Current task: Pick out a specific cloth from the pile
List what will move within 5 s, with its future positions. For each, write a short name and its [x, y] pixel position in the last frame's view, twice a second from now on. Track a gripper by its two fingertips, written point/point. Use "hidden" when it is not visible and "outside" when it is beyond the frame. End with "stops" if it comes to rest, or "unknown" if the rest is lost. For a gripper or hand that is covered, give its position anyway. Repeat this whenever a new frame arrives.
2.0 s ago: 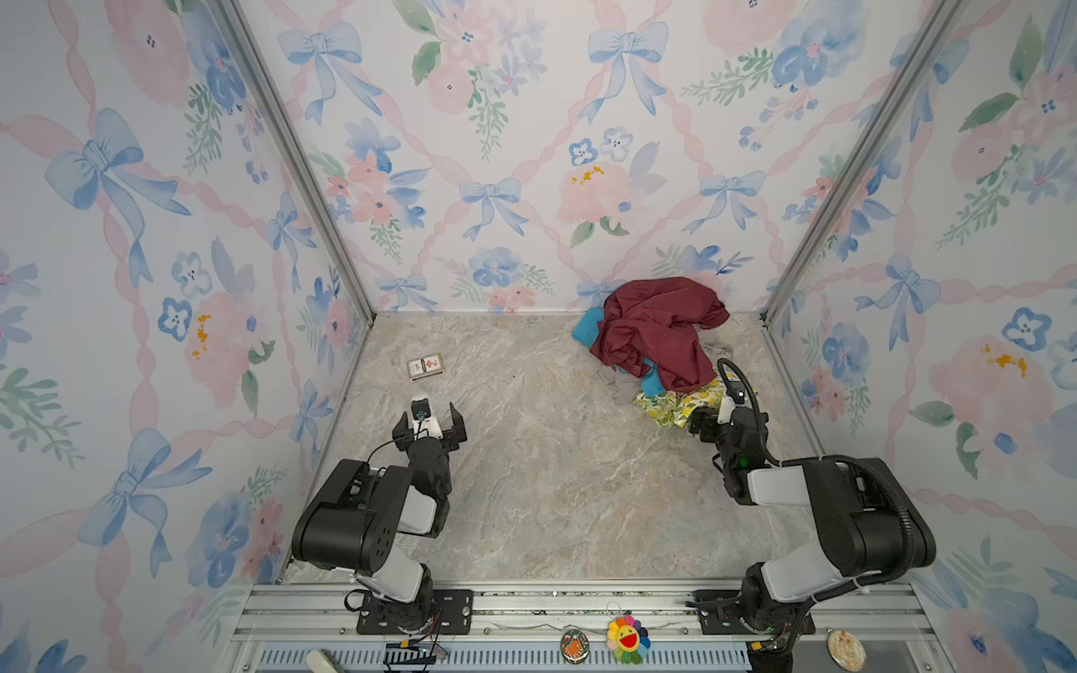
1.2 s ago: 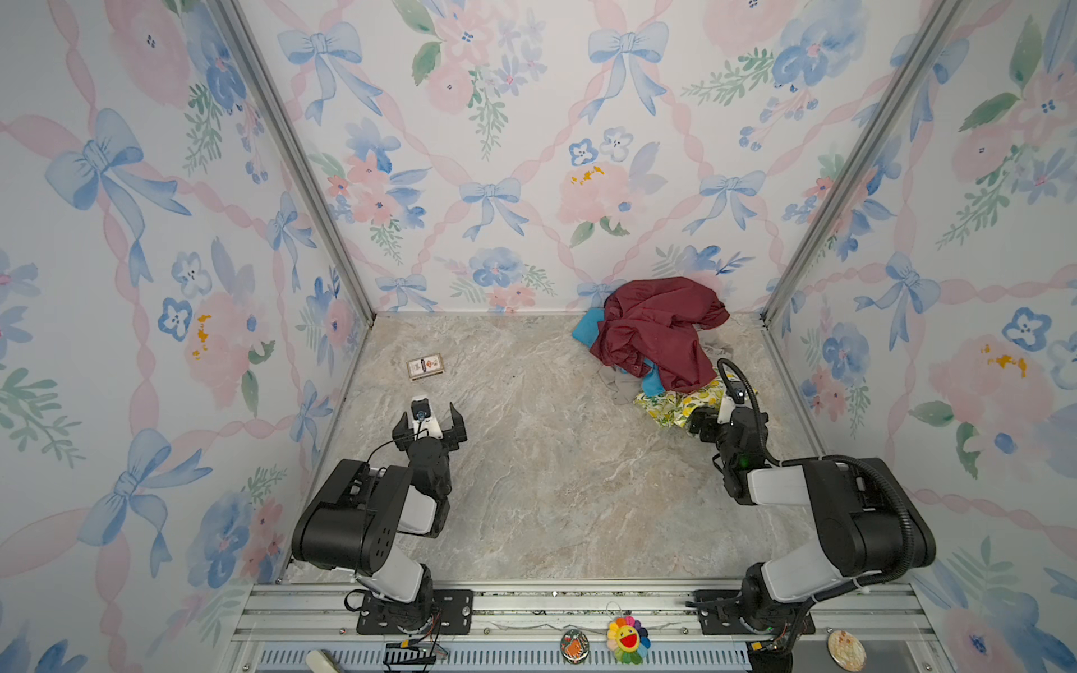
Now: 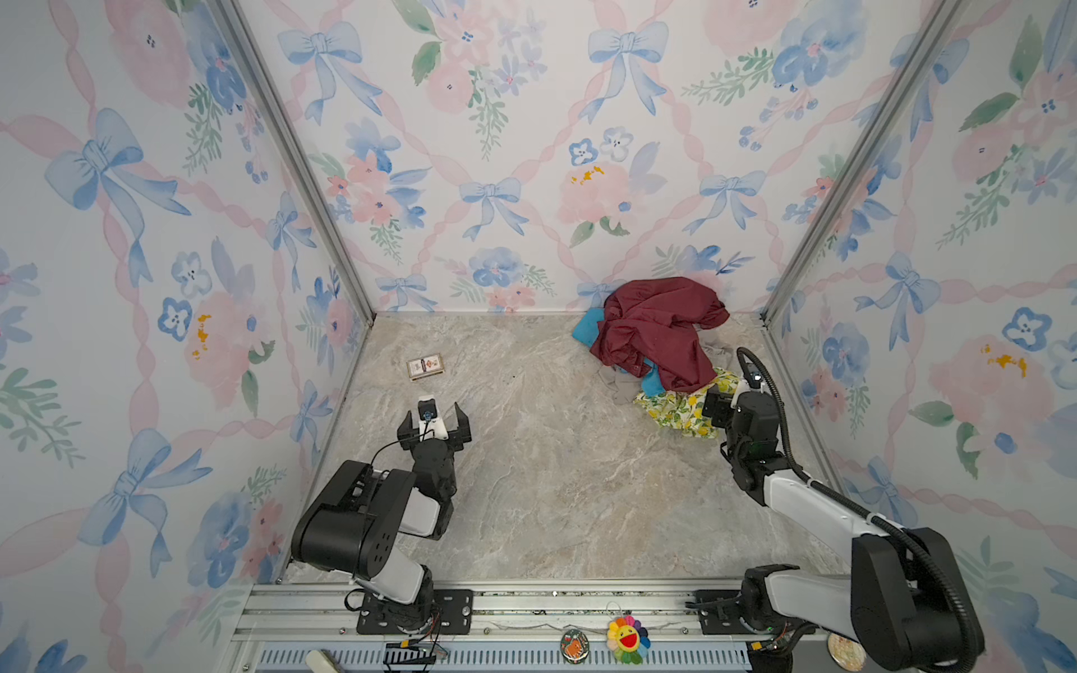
robot's left gripper: [413, 412]/[456, 405] [444, 372]/[488, 370] [485, 370]/[527, 372] [513, 377]/[549, 379] [533, 383]/[567, 388] [558, 399]/[592, 411] [579, 412]/[612, 434] [583, 413]/[614, 438] [585, 414]/[615, 439] [561, 391]/[592, 405] [527, 384]/[555, 381]
robot's right gripper: [715, 386]/[761, 394] [733, 395]/[781, 409] [722, 374]/[772, 390] [668, 374]/[717, 380] [674, 378]/[720, 389] [732, 390]/[770, 419] [743, 369]/[773, 401] [728, 355]/[759, 378] [723, 351]/[752, 370] [719, 351]/[744, 366] [662, 334]/[696, 335]

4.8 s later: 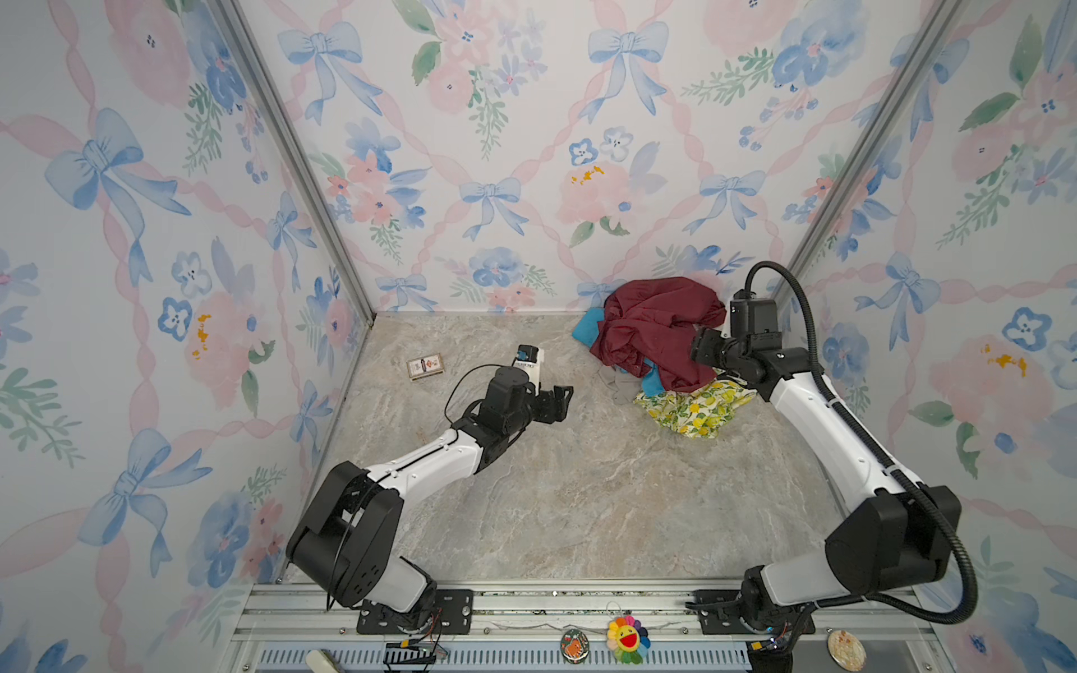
turquoise blue cloth: [629, 348] [629, 348] [629, 348] [629, 348] [629, 348] [629, 348] [629, 343] [646, 336] [679, 320] [695, 303] [700, 317]
robot's left gripper: [541, 386]/[571, 390] [544, 374]/[567, 363] [576, 354]/[592, 339] [538, 365]/[564, 362] [547, 373]/[573, 383] [535, 367]/[562, 376] [536, 368]/[561, 377] [537, 372]/[562, 380] [538, 367]/[564, 374] [545, 361]/[572, 368] [605, 347]/[636, 361]
robot's right gripper: [695, 341]/[726, 350] [639, 340]/[673, 336] [656, 387]/[689, 385] [627, 403]/[652, 398] [632, 391]/[651, 385] [641, 387]/[655, 383] [652, 378]/[653, 377] [701, 312]/[702, 312] [727, 251]/[728, 251] [737, 224]/[739, 224] [758, 213]/[759, 213]

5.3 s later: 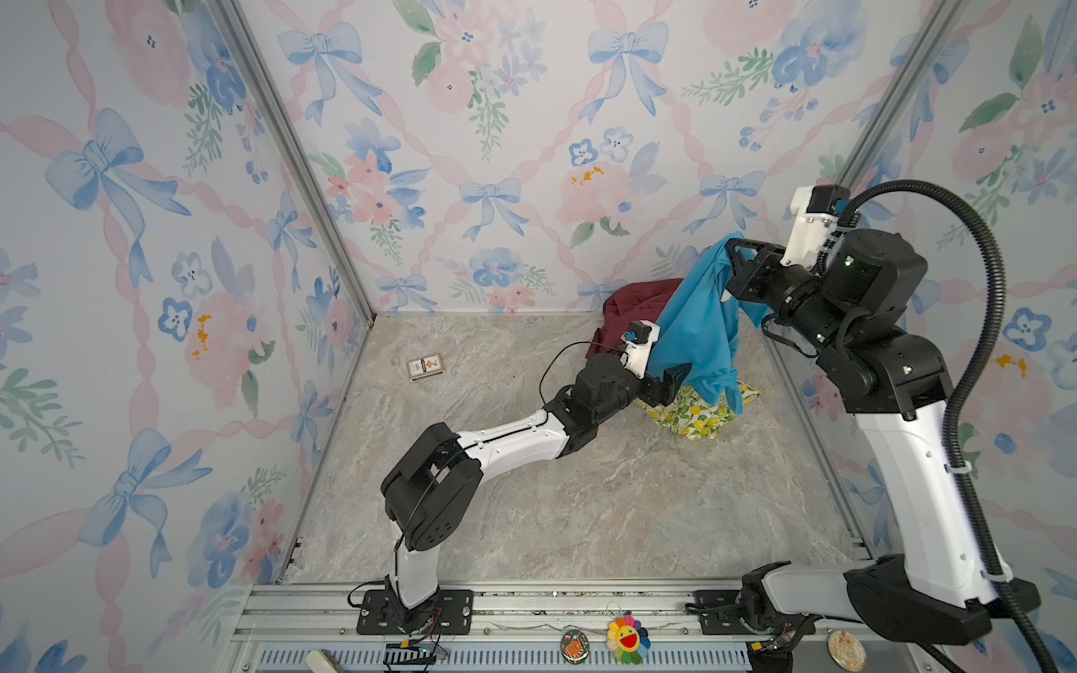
turquoise blue cloth: [703, 326] [674, 330] [621, 323] [537, 334] [497, 341] [490, 360] [478, 396] [487, 413] [494, 408] stops
robot's left gripper: [656, 347]/[689, 365] [683, 332]/[684, 332] [625, 287]/[627, 288] [526, 278]/[528, 278] [485, 295]/[487, 295] [480, 304]/[481, 303] [464, 366]/[465, 366] [467, 408]/[468, 408] [475, 398]/[476, 397] [464, 385]/[488, 379] [453, 376]/[492, 370]
robot's right gripper: [729, 241]/[730, 242] [708, 275]/[709, 275] [684, 312]/[685, 312] [588, 344]/[600, 342] [565, 373]/[602, 364] [588, 395]/[626, 384] [598, 410]/[637, 397] [602, 416]/[642, 405] [611, 410]/[652, 402] [631, 400]/[672, 395] [644, 394]/[687, 389]

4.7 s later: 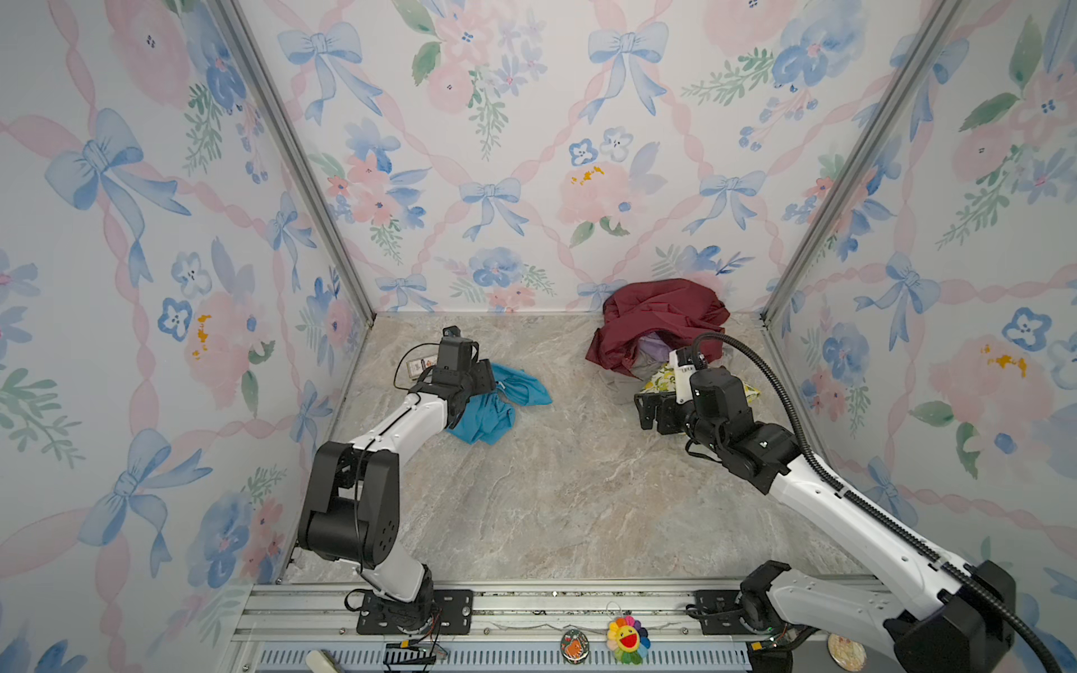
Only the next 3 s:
robot's left gripper: [460, 378]/[488, 371] [443, 365]/[486, 359] [409, 388]/[455, 379] [387, 413]/[429, 396] [400, 416]/[441, 406] [417, 412]/[459, 408] [417, 409]/[459, 405]
robot's right gripper: [636, 397]/[679, 393] [653, 390]/[697, 385] [694, 393]/[742, 394] [706, 408]/[752, 414] [706, 409]/[752, 415] [692, 412]/[734, 414] [695, 402]/[736, 404]

